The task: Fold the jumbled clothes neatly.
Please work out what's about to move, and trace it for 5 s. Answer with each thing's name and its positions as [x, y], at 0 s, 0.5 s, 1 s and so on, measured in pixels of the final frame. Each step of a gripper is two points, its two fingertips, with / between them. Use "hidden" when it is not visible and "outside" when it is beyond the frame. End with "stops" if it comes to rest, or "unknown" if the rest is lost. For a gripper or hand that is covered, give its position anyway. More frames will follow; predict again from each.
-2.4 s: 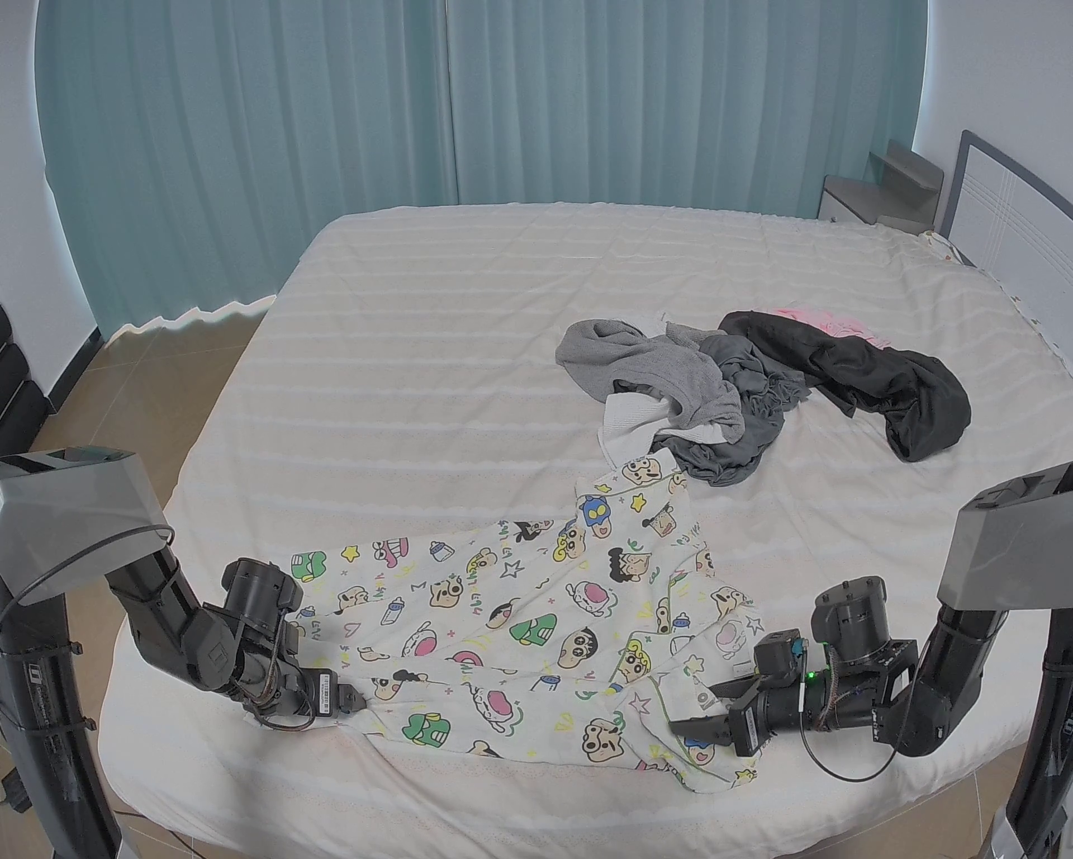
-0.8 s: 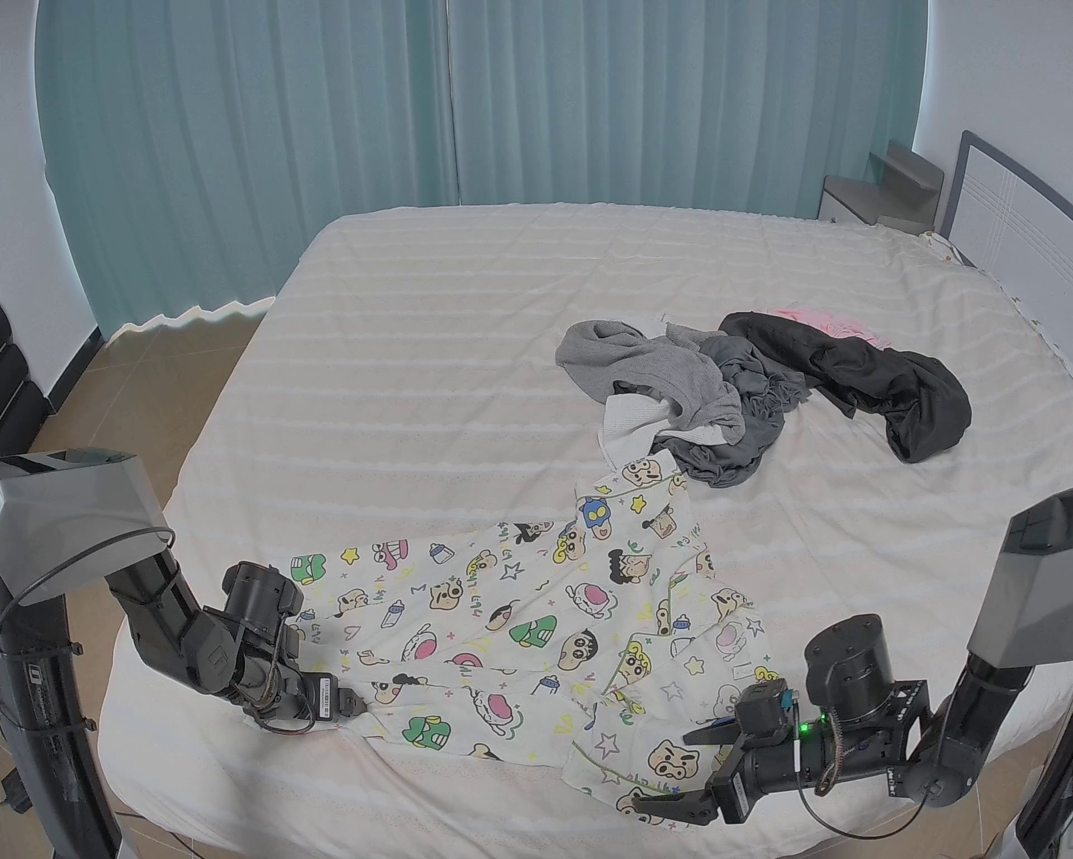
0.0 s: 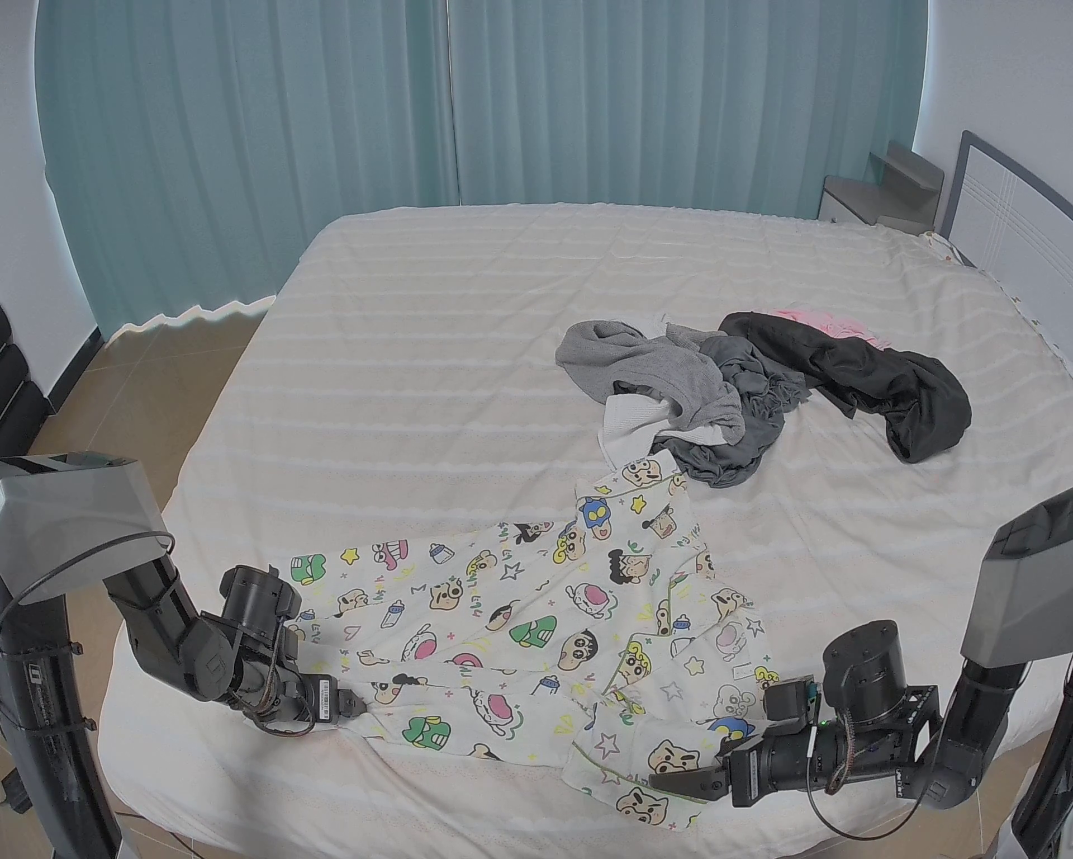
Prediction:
robot's left gripper: [292, 715]/[363, 719] [291, 717]/[363, 722] [288, 721]/[361, 726] [289, 720]/[361, 725] [290, 718]/[362, 722] [292, 710]/[363, 709] [288, 703]/[359, 695] [270, 676]/[337, 656] [266, 651]/[323, 612] [264, 654]/[302, 592] [256, 661]/[293, 600]
robot's right gripper: [654, 779]/[711, 751] [659, 741]/[682, 734] [683, 706]/[686, 705] [687, 672]/[690, 671] [684, 661]/[687, 660] [682, 662]/[686, 662] [663, 680]/[721, 670] [688, 680]/[747, 667] [647, 726]/[707, 700] [618, 780]/[680, 757] [653, 740]/[713, 730]

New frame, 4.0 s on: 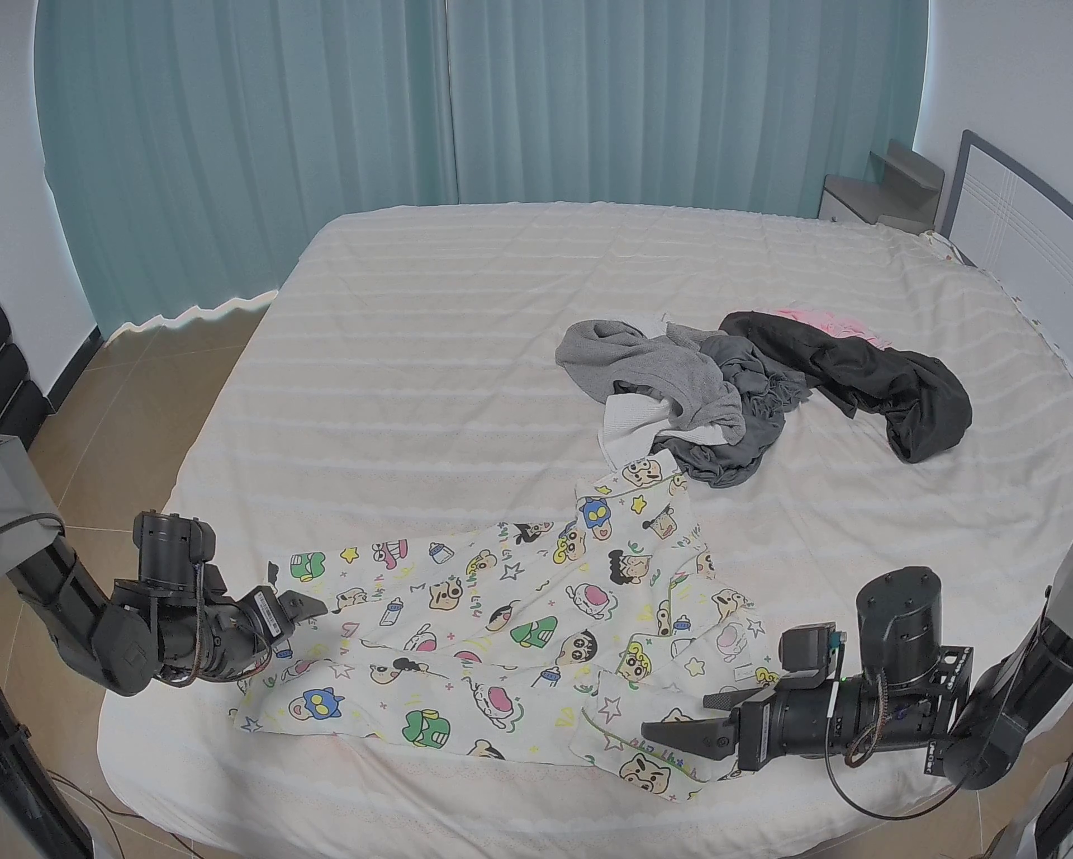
robot's left gripper: [266, 651]/[323, 612] [264, 654]/[302, 592] [256, 661]/[293, 600] [250, 661]/[290, 604] [220, 670]/[273, 644] [240, 642]/[293, 628] [251, 656]/[304, 646] [247, 656]/[300, 645] [248, 658]/[300, 646] [272, 661]/[283, 658] [266, 660]/[268, 659]
robot's right gripper: [647, 726]/[707, 700] [618, 780]/[680, 757] [653, 740]/[713, 730] [652, 728]/[711, 722] [656, 717]/[715, 709] [655, 739]/[714, 725] [648, 744]/[707, 725] [646, 754]/[705, 733] stops

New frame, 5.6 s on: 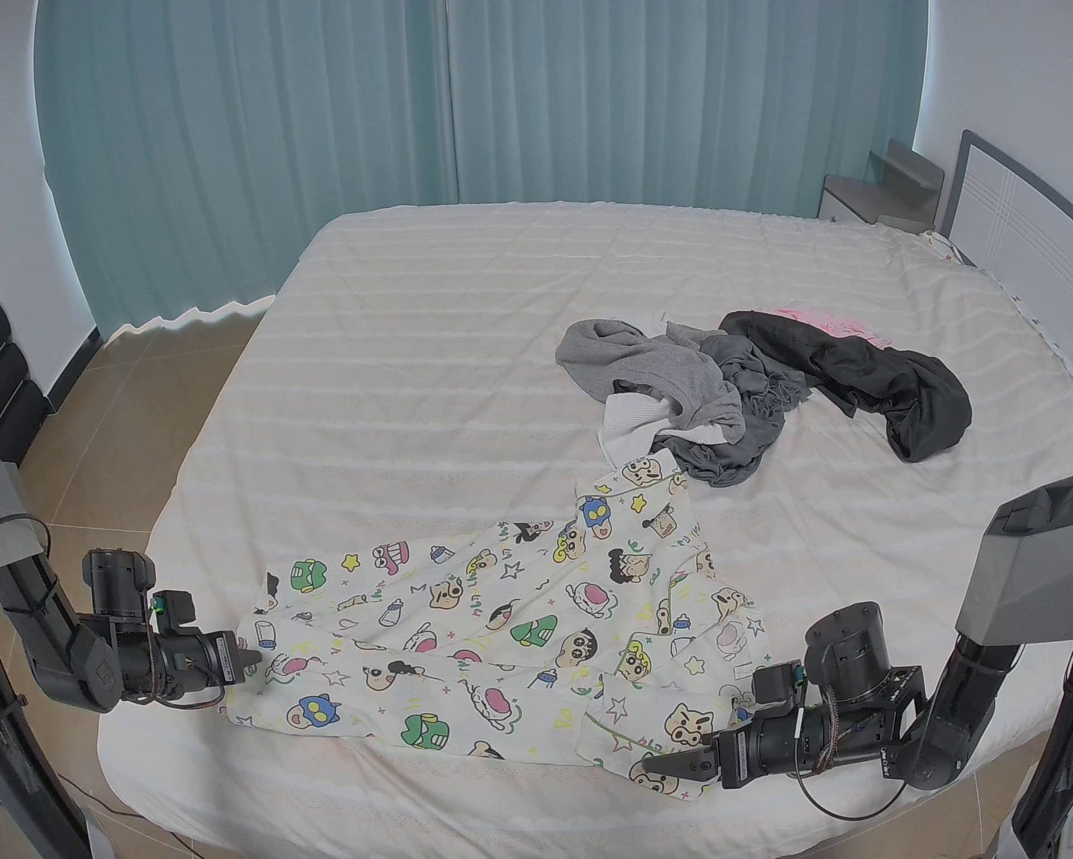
robot's left gripper: [256, 657]/[259, 657] [248, 655]/[271, 651] [249, 651]/[297, 633] [260, 647]/[289, 636] [271, 646]/[273, 645] [254, 651]/[256, 650] [240, 652]/[242, 651] [235, 658]/[237, 657] [231, 688]/[233, 687] [228, 706]/[230, 706] [212, 655]/[214, 653]

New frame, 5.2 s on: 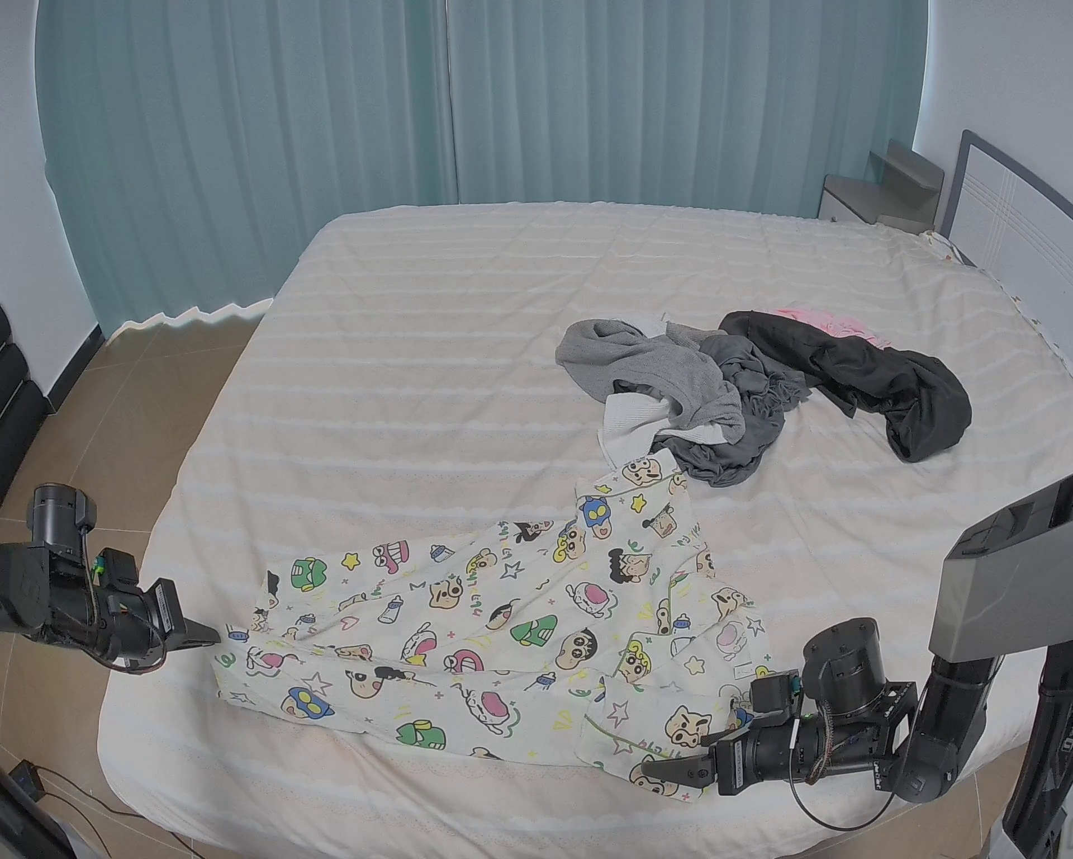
white cartoon-print pajama shirt: [530, 643] [530, 643] [530, 644] [530, 644] [532, 671] [534, 691] stops
robot's left gripper: [214, 639]/[217, 637] [236, 632]/[238, 631] [244, 642]/[252, 634] [221, 649]/[265, 605] [216, 628]/[243, 562] [211, 616]/[242, 560] [230, 601]/[275, 562] [245, 624]/[296, 596] [266, 636]/[318, 611] [281, 624]/[289, 620] [272, 600]/[274, 599]
robot's right gripper: [645, 765]/[703, 740] [645, 764]/[703, 740] [645, 763]/[703, 738] [649, 745]/[708, 722] [661, 707]/[718, 686] [688, 637]/[747, 630] [680, 630]/[741, 628] [675, 637]/[736, 635] [670, 645]/[731, 641] [667, 642]/[729, 638] [662, 588]/[724, 593]

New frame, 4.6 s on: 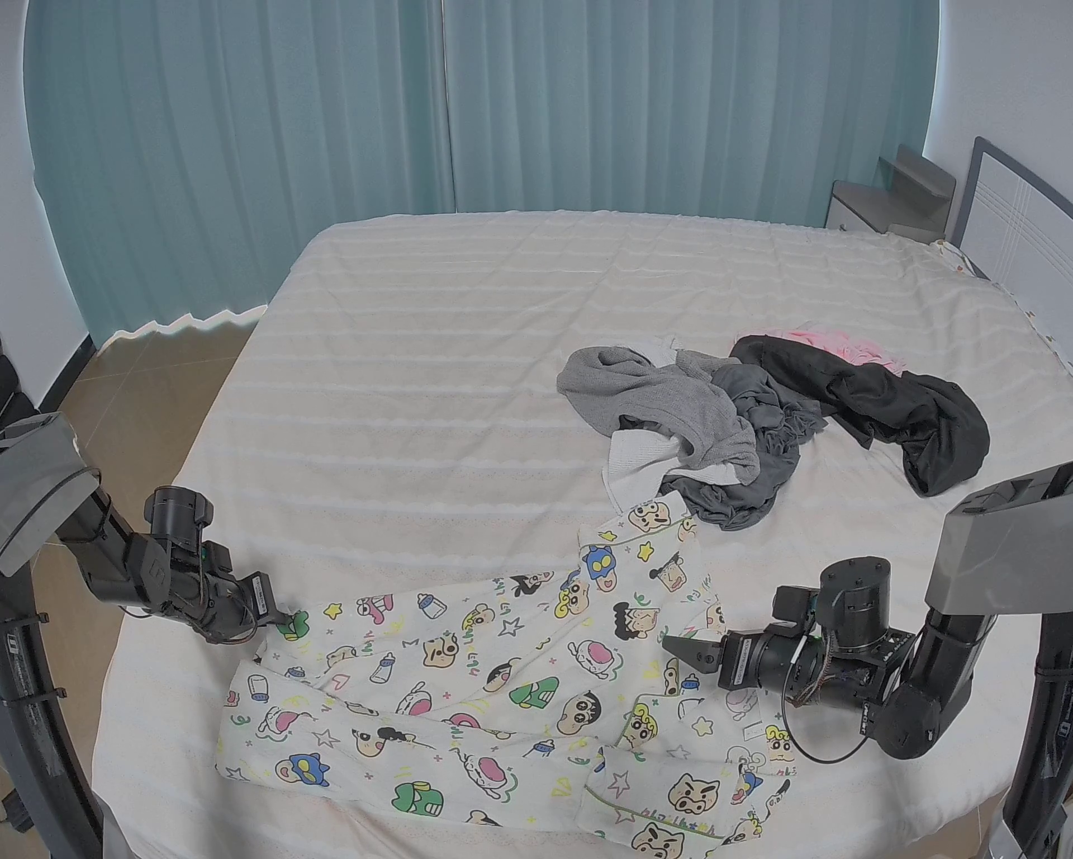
white cartoon-print pajama shirt: [535, 701] [530, 695] [523, 683] [523, 682] [521, 681] [516, 671] [516, 668] [515, 662] [515, 657] [520, 661] [525, 670]
robot's left gripper: [280, 621]/[283, 620] [269, 590]/[272, 589] [268, 542]/[271, 541] [270, 542]/[272, 541] [265, 546]/[267, 545] [251, 532]/[253, 531] [249, 524]/[251, 523] [242, 512]/[245, 511] [249, 486]/[251, 484] [259, 496]/[261, 494] [248, 527]/[297, 493]
robot's right gripper: [667, 639]/[729, 635] [663, 567]/[725, 575] [662, 534]/[722, 548] [646, 542]/[677, 549] [663, 527]/[665, 528] [683, 515]/[685, 516] [687, 508]/[689, 509] [688, 498]/[690, 499] [692, 496]/[695, 498] [695, 499]/[697, 500] [696, 509]/[698, 510]

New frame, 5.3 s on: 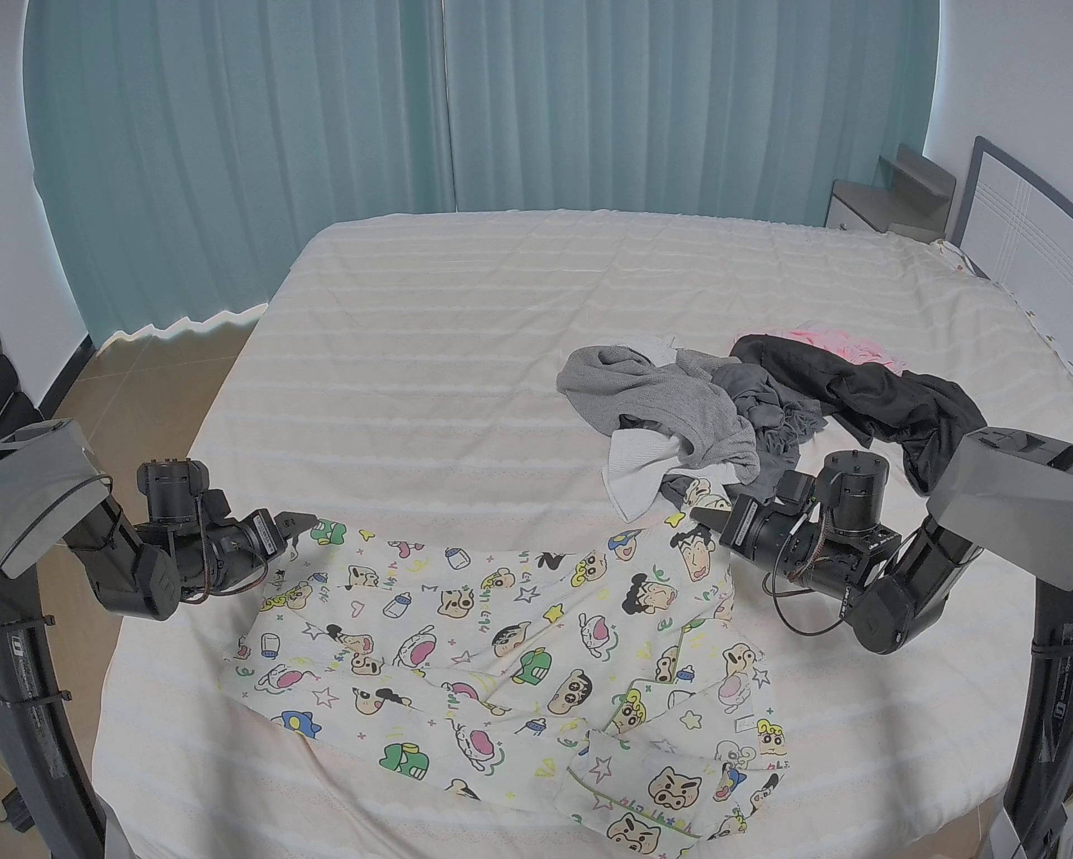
white cartoon-print pajama shirt: [525, 673] [525, 673] [525, 673] [522, 674] [519, 669] [516, 662] [513, 655] [511, 648] [513, 641] stops
robot's left gripper: [264, 553]/[312, 521] [273, 564]/[323, 541] [287, 584]/[330, 565] [302, 572]/[304, 571] [284, 520]/[287, 519] [271, 483]/[274, 482] [273, 457]/[275, 456] [269, 434]/[271, 432] [269, 433]/[271, 431] [275, 431]/[277, 429] [268, 452]/[271, 450]
robot's right gripper: [694, 512]/[696, 513] [689, 519]/[691, 520] [688, 520]/[690, 521] [688, 519]/[690, 521] [690, 516]/[692, 518] [689, 512]/[692, 513] [690, 511]/[692, 512] [692, 506]/[694, 507] [703, 489]/[705, 490] [711, 481]/[712, 482] [720, 509]/[722, 510]

